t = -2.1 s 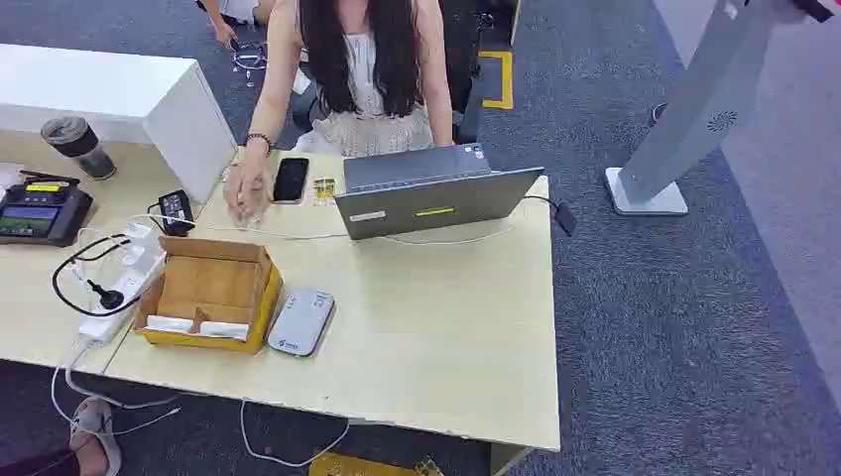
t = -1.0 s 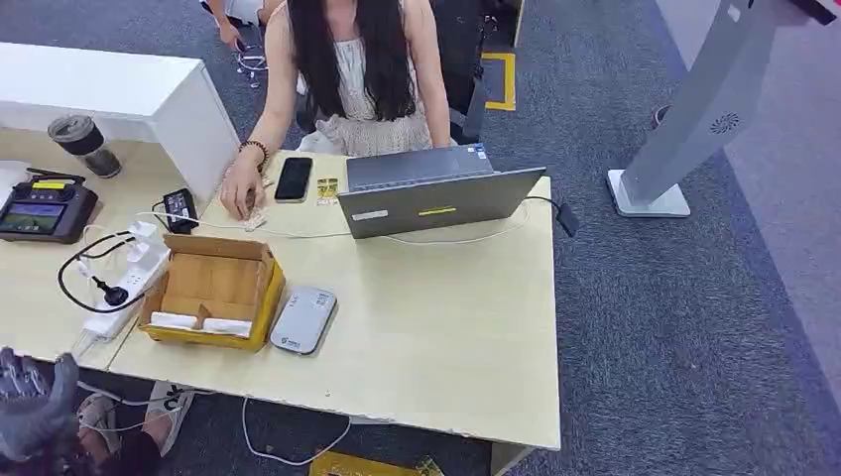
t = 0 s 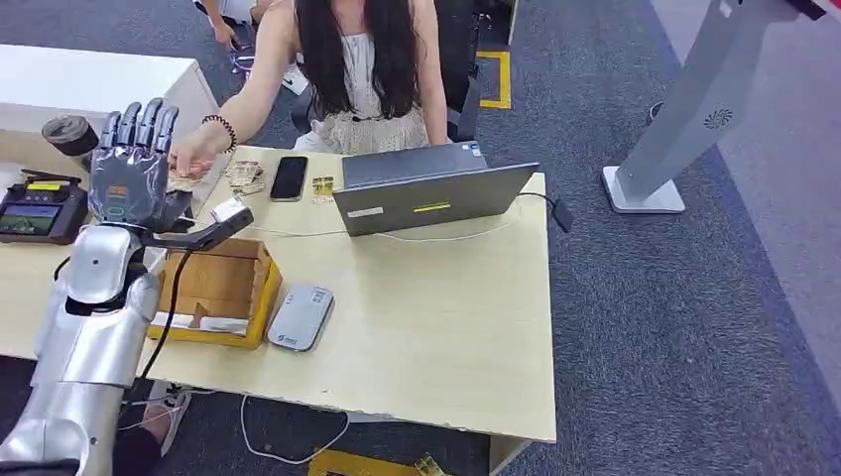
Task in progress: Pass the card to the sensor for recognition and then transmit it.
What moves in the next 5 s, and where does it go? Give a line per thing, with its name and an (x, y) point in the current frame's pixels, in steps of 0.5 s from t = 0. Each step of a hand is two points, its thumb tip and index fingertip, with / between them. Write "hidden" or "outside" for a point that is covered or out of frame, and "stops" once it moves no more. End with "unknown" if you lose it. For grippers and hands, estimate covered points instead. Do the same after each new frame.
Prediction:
small printed card: (180, 179) (181, 191) hidden hidden hidden hidden (271, 218) (271, 213) (270, 215) (274, 239) (282, 262)
robot hand: (188, 195)/(173, 108) (200, 194)/(193, 138) (207, 184)/(210, 170) (231, 190)/(235, 179) (264, 207)/(268, 172) (270, 226)/(273, 149) (268, 235)/(274, 166) (270, 223)/(275, 193) (272, 220)/(276, 207) (278, 242)/(283, 229) (285, 265)/(289, 252)
human hand with bracelet: (184, 168)/(173, 175) (182, 174)/(175, 184) (196, 192)/(185, 199) (224, 204)/(212, 211) (237, 198)/(225, 206) (260, 197)/(248, 209) (281, 196)/(267, 208) (282, 200)/(266, 208) (281, 193)/(262, 201) (272, 159)/(253, 177) (270, 160)/(253, 172)

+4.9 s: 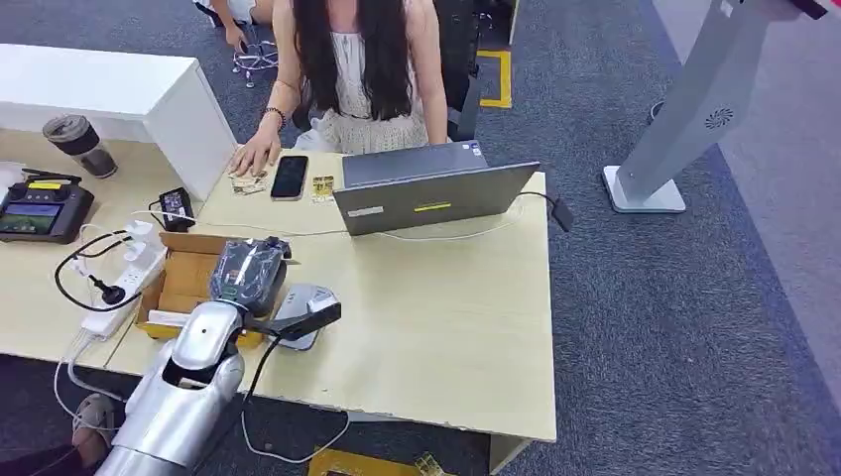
small printed card: (280, 259) (288, 273) (293, 281) hidden hidden hidden (229, 159) (225, 158) (227, 157) (249, 174) (248, 188)
robot hand: (284, 263)/(288, 250) (290, 275)/(294, 262) (294, 286)/(299, 273) (298, 295)/(302, 282) (295, 291)/(298, 278) (267, 236)/(269, 222) (239, 180)/(240, 166) (223, 164)/(226, 139) (232, 187)/(232, 118) (265, 224)/(257, 138) (247, 317)/(246, 236)
human hand with bracelet: (273, 162)/(256, 175) (259, 151)/(238, 160) (255, 147)/(228, 155) (267, 154)/(230, 164) (274, 159)/(232, 171) (258, 158)/(235, 170) (243, 157)/(238, 169) (231, 154)/(235, 167) (231, 151)/(232, 161) (253, 159)/(244, 164) (250, 151)/(241, 157)

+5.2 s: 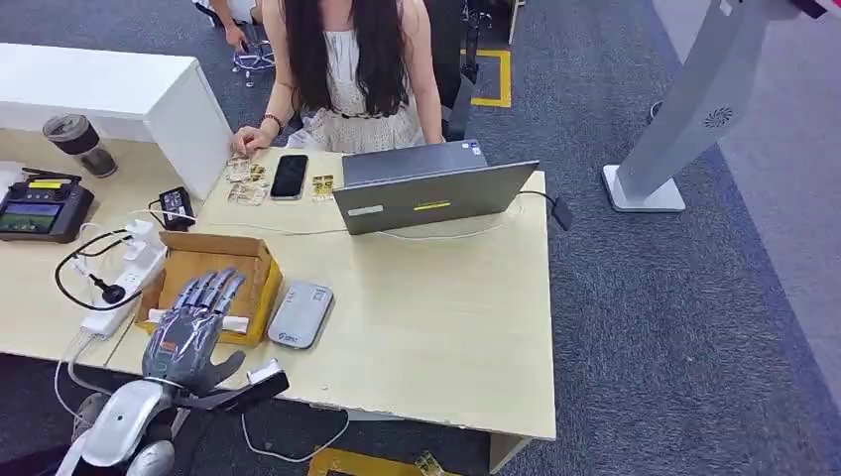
robot hand: (240, 354)/(242, 275) (231, 352)/(229, 273) (222, 349)/(215, 271) (213, 347)/(202, 270) (213, 349)/(203, 273) (207, 358)/(197, 284) (204, 363)/(194, 290) (207, 350)/(196, 280) (210, 338)/(198, 270) (214, 323)/(206, 276) (214, 317)/(211, 301)
human hand with bracelet: (248, 147)/(240, 154) (252, 102)/(243, 103) (256, 57)/(245, 53) (260, 12)/(247, 3) (216, 155)/(187, 166) (216, 169)/(207, 188) (196, 155)/(195, 197) (193, 159)/(196, 194) (189, 163)/(197, 190) stops

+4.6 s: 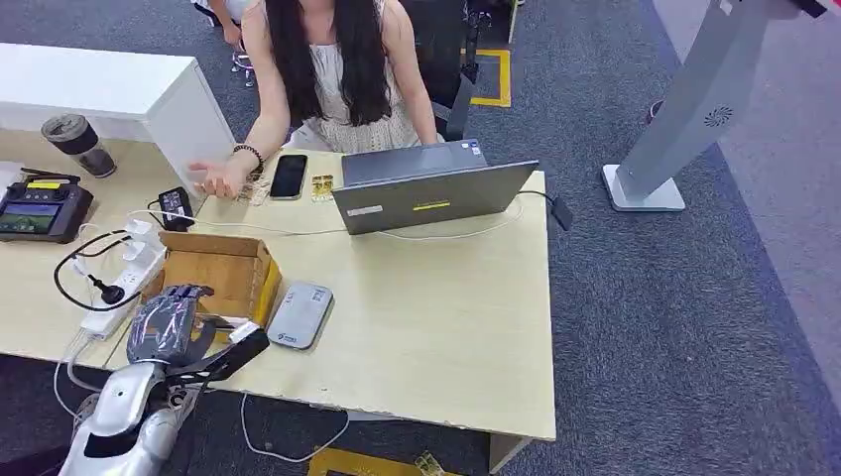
small printed card: (247, 193) (247, 193) (247, 193) (247, 193) (247, 193) (185, 183) hidden hidden hidden hidden hidden
yellow picture card: (200, 313) (217, 318) (217, 314) (208, 297) (210, 300) (215, 307) stops
robot hand: (214, 320)/(212, 291) (214, 317)/(210, 304) (213, 306)/(208, 297) (204, 279)/(201, 267) (199, 285)/(201, 271) (208, 285)/(214, 272) (223, 285)/(222, 262) (242, 307)/(240, 261) (263, 335)/(260, 263) (256, 347)/(252, 268) (242, 353)/(237, 275)
human hand with bracelet: (189, 166)/(198, 187) (191, 167)/(198, 188) (189, 167)/(198, 188) (189, 167)/(198, 188) (252, 181)/(240, 199) (191, 174)/(175, 181) (148, 286)/(132, 295) (148, 315)/(134, 327) (155, 317)/(143, 331) (156, 321)/(142, 343) (155, 322)/(138, 346)

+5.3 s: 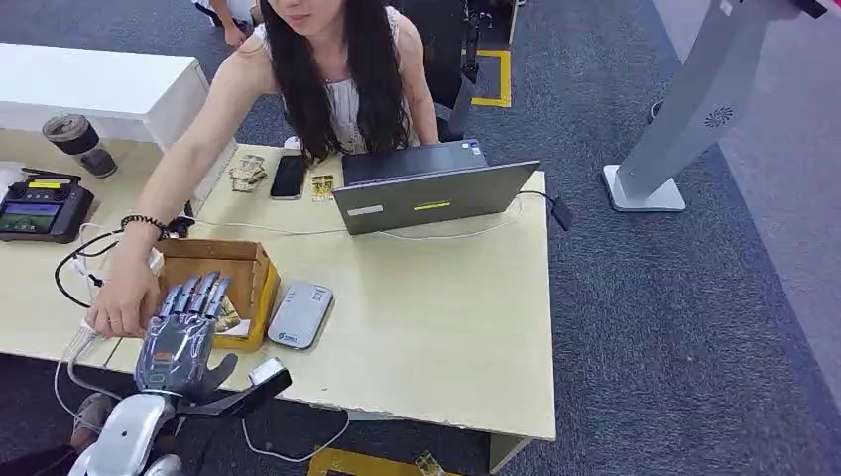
yellow picture card: (219, 310) (219, 310) (219, 310) (218, 308) (218, 302) (217, 301) (210, 306) (204, 309) stops
robot hand: (233, 356)/(227, 279) (215, 354)/(209, 275) (215, 356)/(209, 279) (215, 357)/(208, 281) (214, 359)/(206, 283) (207, 360)/(196, 285) (187, 359)/(172, 287) (175, 358)/(156, 288) (187, 352)/(173, 280) (197, 348)/(187, 276) (207, 343)/(199, 276)
human hand with bracelet: (154, 321)/(134, 335) (147, 325)/(130, 338) (131, 300)/(112, 320) (162, 246)/(144, 270) (237, 227)/(222, 250) (236, 233)/(224, 261) (233, 263)/(221, 290) (243, 264)/(231, 287) (303, 149)/(296, 157) outside outside

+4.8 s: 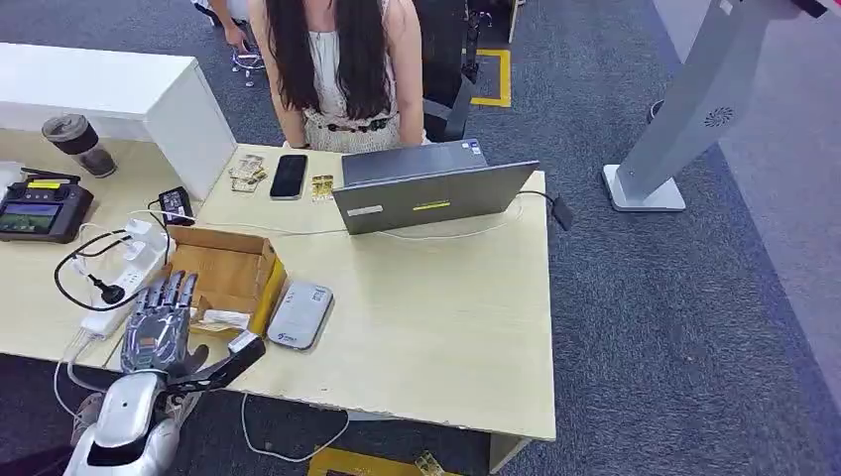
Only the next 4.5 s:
yellow picture card: (201, 310) hidden hidden hidden (219, 318) (218, 294) (217, 264) (210, 170) (200, 150) (197, 150)
robot hand: (204, 346)/(195, 275) (212, 340)/(206, 279) (220, 334)/(217, 283) (221, 328)/(219, 293) (219, 323)/(218, 305) (216, 298)/(216, 283) (213, 269)/(212, 253) (206, 176)/(205, 156) (198, 158)/(197, 135) (193, 160)/(191, 137)
human hand with bracelet: outside outside outside outside outside outside (252, 91)/(254, 105) (217, 168)/(213, 187) (208, 158)/(201, 178) (206, 153)/(200, 171)

